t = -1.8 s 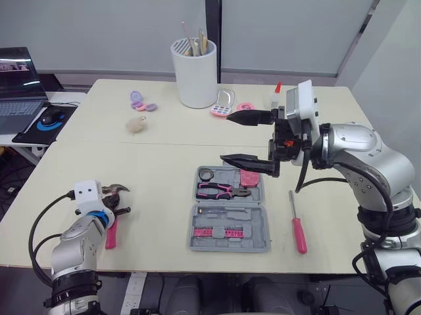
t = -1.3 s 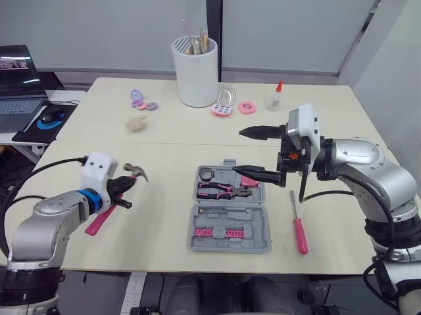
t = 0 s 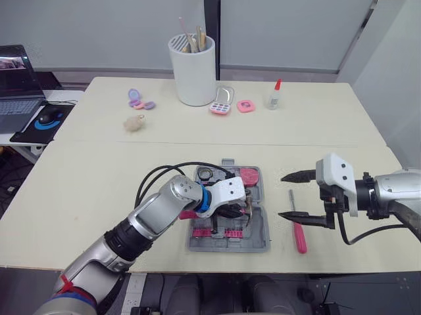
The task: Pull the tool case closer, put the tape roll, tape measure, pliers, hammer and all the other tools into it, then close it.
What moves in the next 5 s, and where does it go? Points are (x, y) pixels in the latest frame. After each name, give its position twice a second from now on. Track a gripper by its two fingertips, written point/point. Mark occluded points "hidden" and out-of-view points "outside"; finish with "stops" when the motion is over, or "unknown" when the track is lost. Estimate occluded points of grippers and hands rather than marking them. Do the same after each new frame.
pink-handled hammer: (220, 211) (226, 220) (230, 223) stops
left gripper: (243, 209)/(243, 214) (248, 218)/(248, 223) (253, 221)/(252, 226) (252, 219)/(252, 225) (247, 215)/(247, 221) (241, 210)/(242, 213) (234, 215)/(235, 218) (230, 218)/(230, 221) (219, 209)/(220, 216) (144, 194)/(156, 209) (97, 189)/(117, 207)
right gripper: (280, 180)/(278, 214) (283, 189)/(279, 223) (285, 193)/(281, 227) (284, 193)/(280, 227) (284, 191)/(279, 225) (284, 189)/(279, 222) (284, 189)/(279, 221) (284, 189)/(279, 221) (289, 186)/(283, 217) (322, 177)/(314, 203) (344, 175)/(334, 197)

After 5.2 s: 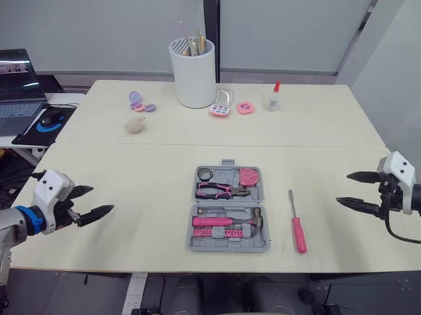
pink-handled screwdriver: (298, 228) (298, 228) (298, 228) (298, 228) (298, 228) (298, 228) (298, 228) (297, 226) (299, 224) (309, 216) (307, 207)
left gripper: (94, 188)/(114, 206) (94, 185)/(116, 202) (115, 167)/(135, 187) (177, 175)/(188, 206) (220, 191)/(225, 232) (229, 204)/(234, 245) (229, 209)/(235, 251) (228, 210)/(235, 251) (228, 209)/(235, 251) (226, 207)/(234, 248) (232, 196)/(239, 237)
right gripper: (346, 177)/(335, 199) (343, 177)/(332, 199) (342, 179)/(331, 202) (332, 182)/(329, 209) (316, 189)/(323, 220) (298, 204)/(320, 230) (288, 215)/(315, 230) (290, 220)/(307, 226) (295, 221)/(300, 224) (303, 211)/(304, 219) (307, 202)/(301, 206)

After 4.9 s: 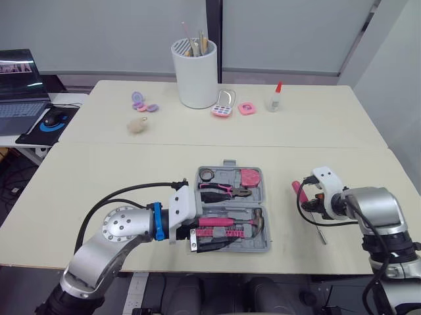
pink-handled screwdriver: (307, 207) (305, 205) (305, 205) (305, 205) (305, 205) (293, 207) (280, 209) (265, 214) (241, 233) (225, 244) (223, 243)
left gripper: (232, 197)/(239, 238) (232, 192)/(239, 232) (232, 192)/(240, 231) (232, 191)/(241, 230) (233, 190)/(241, 229) (216, 195)/(222, 235) (200, 201)/(203, 240) (184, 208)/(185, 249) (174, 223)/(170, 268) (168, 231)/(161, 280) (168, 230)/(159, 279)
right gripper: (308, 203)/(302, 206) (304, 201)/(296, 204) (307, 200)/(294, 205) (309, 199)/(293, 207) (312, 198)/(291, 208) (296, 201)/(282, 210) (280, 205)/(273, 212) (262, 211)/(261, 218) (239, 229)/(238, 236) (224, 240)/(224, 247) (224, 239)/(224, 247)

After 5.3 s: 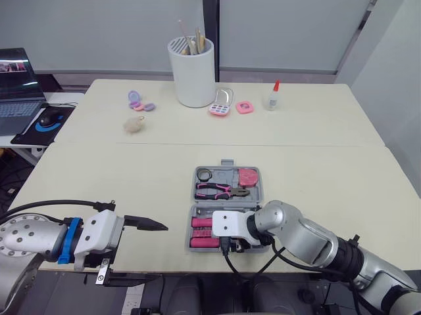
pink-handled hammer: (232, 222) (232, 222) (232, 222) (232, 222) (232, 222) (232, 222) (234, 223) (236, 233) (237, 239) stops
pink-handled screwdriver: (222, 243) (222, 243) (222, 243) (222, 243) (222, 243) (222, 243) (225, 244) (229, 256) (229, 262) stops
grey tool case: (229, 209) (229, 209) (229, 209) (229, 209) (229, 209) (229, 209) (231, 210) (234, 220) (236, 225) stops
black tape roll: (206, 175) (206, 175) (206, 175) (206, 175) (206, 175) (206, 175) (208, 175) (211, 182) (211, 186) stops
pink tape measure: (249, 177) (249, 177) (249, 177) (249, 177) (249, 177) (249, 177) (252, 178) (256, 186) (257, 190) stops
pink and black pliers: (223, 191) (223, 191) (223, 191) (223, 191) (223, 191) (223, 191) (225, 192) (229, 200) (229, 205) stops
left gripper: (168, 229)/(158, 278) (170, 226)/(161, 274) (172, 224)/(165, 271) (174, 213)/(172, 251) (181, 207)/(181, 226) (190, 202)/(191, 205) (200, 201)/(200, 204) (203, 210)/(203, 212) (204, 215)/(204, 217) stops
right gripper: (224, 239)/(224, 247) (221, 240)/(221, 246) (219, 241)/(219, 244) (228, 227)/(228, 230) (252, 212)/(251, 215) (267, 200)/(267, 203) (264, 203)/(264, 206) (267, 213)/(267, 215) (269, 218)/(269, 221) stops

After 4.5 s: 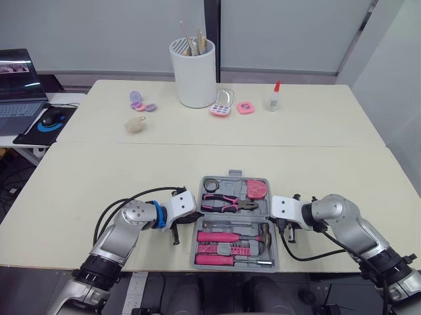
black tape roll: (210, 186) (210, 186) (210, 186) (210, 186) (210, 186) (210, 186) (210, 186) (210, 186) (210, 186) (205, 189) (200, 190)
pink tape measure: (256, 189) (256, 189) (256, 189) (256, 189) (256, 189) (256, 189) (256, 189) (256, 189) (256, 189) (250, 190) (246, 190)
pink and black pliers: (228, 204) (228, 204) (228, 204) (228, 204) (228, 204) (228, 204) (228, 204) (228, 204) (228, 204) (224, 206) (220, 208)
left gripper: (203, 213)/(203, 216) (203, 214)/(203, 216) (204, 216)/(204, 218) (210, 224)/(210, 227) (215, 233)/(215, 236) (221, 241)/(221, 244) (230, 243)/(230, 246) (232, 246)/(232, 249) (232, 249)/(232, 252) (229, 250)/(229, 254) (227, 253)/(227, 256)
right gripper: (268, 217)/(268, 220) (268, 217)/(268, 220) (268, 215)/(268, 218) (271, 205)/(272, 208) (274, 195)/(275, 197) (276, 187)/(277, 189) (272, 188)/(273, 190) (269, 189)/(270, 191) (266, 191)/(267, 193) (254, 185)/(255, 187) (245, 186)/(246, 188)

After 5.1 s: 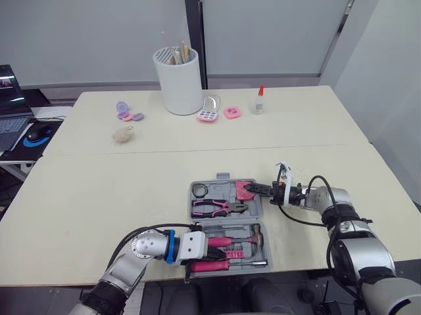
grey tool case: (228, 228) (227, 225) (226, 227) (226, 229) (227, 238) (229, 247) (231, 251) (233, 250) (236, 246) stops
left gripper: (226, 253)/(226, 257) (226, 254)/(226, 257) (221, 256)/(221, 259) (216, 258)/(216, 261) (199, 253)/(199, 256) (180, 246)/(180, 249) (179, 246)/(179, 249) (190, 249)/(190, 252) (194, 243)/(194, 247) (192, 240)/(192, 243) (189, 236)/(190, 240)
right gripper: (243, 186)/(245, 188) (245, 177)/(247, 179) (244, 176)/(245, 178) (243, 176)/(244, 178) (256, 184)/(255, 190) (272, 193)/(268, 204) (277, 217)/(274, 225) (276, 243)/(275, 246) (278, 243)/(278, 247) (279, 239)/(278, 242) (280, 235)/(279, 238)

